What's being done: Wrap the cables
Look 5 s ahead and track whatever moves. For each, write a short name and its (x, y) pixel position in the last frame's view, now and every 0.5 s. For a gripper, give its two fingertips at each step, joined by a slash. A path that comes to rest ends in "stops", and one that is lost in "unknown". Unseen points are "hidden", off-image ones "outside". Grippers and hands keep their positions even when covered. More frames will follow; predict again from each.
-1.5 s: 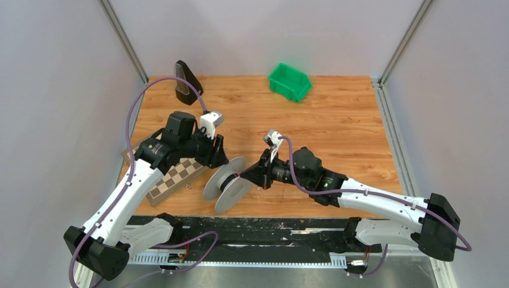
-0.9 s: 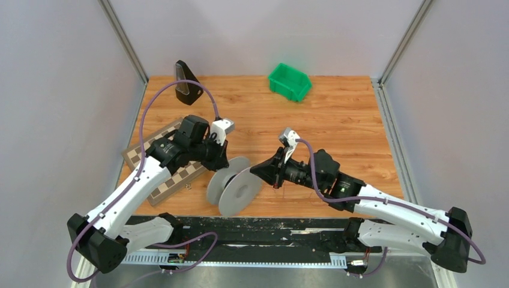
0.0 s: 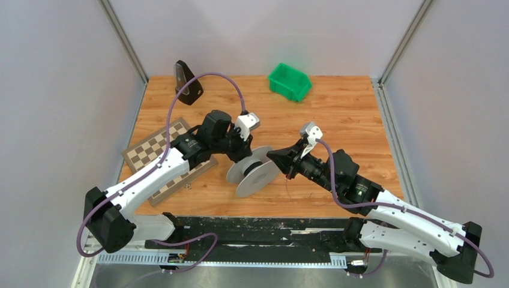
grey cable spool: (253, 172) (252, 172) (252, 173) (251, 174) (249, 174) (246, 175) (245, 175) (246, 176) (247, 176) (246, 179) (244, 181)
robot's left gripper: (250, 151)/(252, 154) (237, 130)/(245, 135) (223, 141)/(234, 151) (233, 155)/(240, 164) (236, 162)/(241, 170) (239, 161)/(242, 167) (240, 161)/(244, 167) (240, 160)/(243, 166) (241, 162)/(243, 166) (241, 163)/(241, 163) (238, 164)/(239, 165)
robot's right gripper: (267, 154)/(268, 153) (249, 165)/(249, 165) (246, 159)/(246, 159) (246, 161)/(246, 161) (246, 160)/(246, 159) stops

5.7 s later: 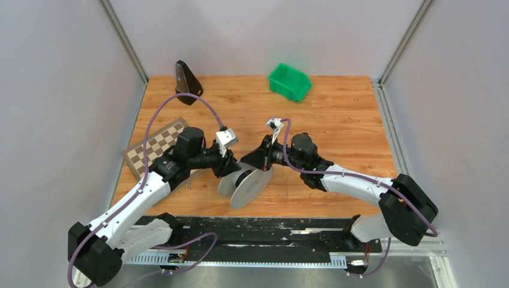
grey cable spool: (245, 183) (243, 182) (242, 182) (243, 183) (245, 183) (244, 182) (240, 175) (233, 165) (231, 165) (229, 165) (227, 168)
thin red wire: (276, 173) (276, 173) (276, 173) (277, 175) (277, 175) (277, 175) (273, 174) (269, 173) (266, 176) (263, 179) (265, 175)
robot's left gripper: (238, 163)/(241, 168) (239, 163)/(241, 167) (239, 163)/(242, 167) (239, 163)/(242, 168) (240, 163)/(243, 169) (242, 165)/(242, 165) (241, 165)/(241, 165) (228, 148)/(228, 148) (207, 143)/(207, 143) (212, 146)/(212, 146) (212, 147)/(212, 147)
robot's right gripper: (241, 158)/(241, 158) (240, 158)/(241, 158) (239, 161)/(239, 160) (242, 162)/(242, 162) (242, 161)/(242, 160) (242, 161)/(242, 161) (245, 162)/(249, 158) (263, 167)/(271, 154) (263, 177)/(272, 164) (253, 186)/(260, 168) (261, 176)/(261, 175)

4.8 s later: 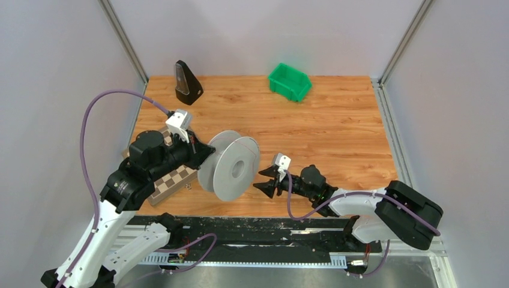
grey cable spool: (228, 165) (226, 171) (228, 163) (229, 153) (230, 165) (230, 153) (231, 141) (222, 133) (217, 149) (222, 166) (227, 171)
thin red wire: (262, 180) (268, 167) (269, 169) (273, 162) (281, 158) (276, 166) (271, 173) (243, 179) (235, 190) (267, 192) (272, 189)
robot's left gripper: (214, 148)/(214, 148) (216, 153)/(216, 153) (216, 146)/(216, 146) (214, 134)/(214, 134) (219, 149)/(219, 149) (216, 140)/(216, 140) (210, 126)/(210, 126) (200, 123)/(200, 123) (201, 137)/(201, 137) (215, 149)/(215, 149) (223, 156)/(223, 156)
robot's right gripper: (253, 183)/(258, 172) (278, 163)/(278, 162) (277, 172)/(278, 171) (278, 177)/(278, 177) (300, 147)/(301, 147) (295, 172)/(296, 172) (275, 196)/(275, 196) (240, 212)/(240, 211) (217, 195)/(218, 194) (219, 169)/(220, 168) (234, 157)/(234, 157)

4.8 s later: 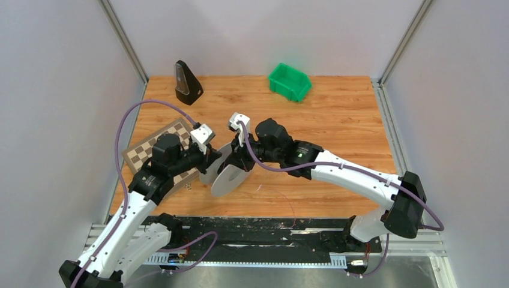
grey cable spool: (224, 169) (232, 176) (239, 181) (241, 183) (236, 184) (235, 179) (234, 174) (233, 171) (232, 168) (228, 159) (218, 144)
thin red wire: (270, 189) (275, 189) (280, 190) (284, 191) (283, 193) (280, 195) (279, 196) (276, 198) (269, 199) (256, 198) (231, 195)
robot's left gripper: (221, 153)/(221, 153) (225, 161)/(225, 161) (229, 163)/(229, 163) (228, 159)/(228, 159) (225, 157)/(225, 157) (221, 146)/(221, 146) (217, 142)/(217, 142) (215, 141)/(215, 141) (212, 139)/(212, 139) (204, 134)/(204, 134) (189, 127)/(189, 127)
robot's right gripper: (227, 160)/(227, 159) (245, 157)/(245, 156) (264, 171)/(264, 170) (264, 177)/(264, 176) (255, 184)/(257, 180) (252, 187)/(254, 182) (257, 189)/(261, 178) (256, 193)/(261, 174) (244, 197)/(248, 178) (244, 196)/(244, 193) (225, 203)/(225, 202)

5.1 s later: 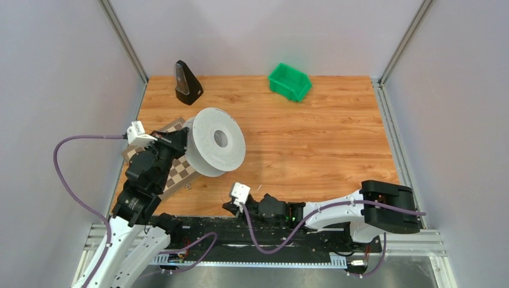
grey cable spool: (214, 142) (205, 146) (209, 162) (218, 176) (221, 177) (228, 177) (229, 167) (229, 158) (226, 154) stops
thin red wire: (224, 195) (215, 191) (219, 180) (231, 167) (245, 166) (259, 176) (258, 187) (252, 193) (246, 193) (245, 191) (245, 189)
robot's left gripper: (186, 127)/(186, 127) (184, 128)/(184, 128) (200, 140)/(200, 140) (217, 152)/(217, 152) (223, 155)/(223, 155) (223, 149)/(223, 149) (212, 137)/(212, 137) (206, 133)/(206, 133) (202, 132)/(202, 132) stops
robot's right gripper: (223, 206)/(223, 206) (214, 206)/(214, 206) (212, 174)/(212, 173) (225, 158)/(225, 157) (245, 155)/(246, 155) (258, 169)/(258, 168) (253, 185)/(253, 183) (241, 190)/(243, 188) (241, 197)/(241, 196) (239, 205)/(242, 198) (248, 198)/(249, 186)

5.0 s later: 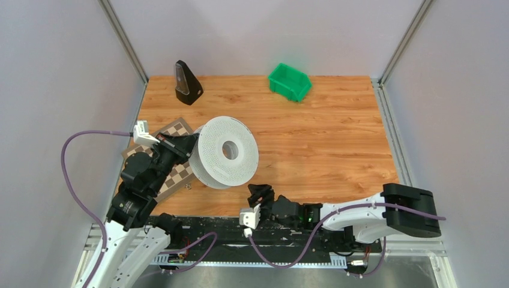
grey cable spool: (224, 152) (223, 156) (221, 160) (221, 160) (220, 162) (220, 163) (220, 167) (222, 176) (224, 176) (225, 178) (234, 184)
thin red wire: (245, 189) (239, 191) (235, 193) (232, 192) (226, 191) (220, 189) (216, 182) (219, 168) (229, 161) (236, 164) (247, 170)
robot's left gripper: (198, 133)/(198, 133) (197, 136)/(197, 136) (197, 139)/(197, 139) (195, 139)/(195, 139) (195, 137)/(195, 137) (198, 139)/(198, 139) (205, 143)/(205, 143) (214, 151)/(214, 151) (221, 153)/(221, 153) (222, 156)/(222, 156) (232, 160)/(232, 160)
robot's right gripper: (248, 197)/(249, 185) (245, 188)/(241, 180) (244, 179)/(239, 174) (241, 177)/(240, 177) (221, 207)/(221, 207) (214, 212)/(214, 212) (206, 181)/(206, 181) (213, 151)/(214, 151) (232, 146)/(232, 146) (242, 154)/(242, 154) (255, 166)/(255, 166)

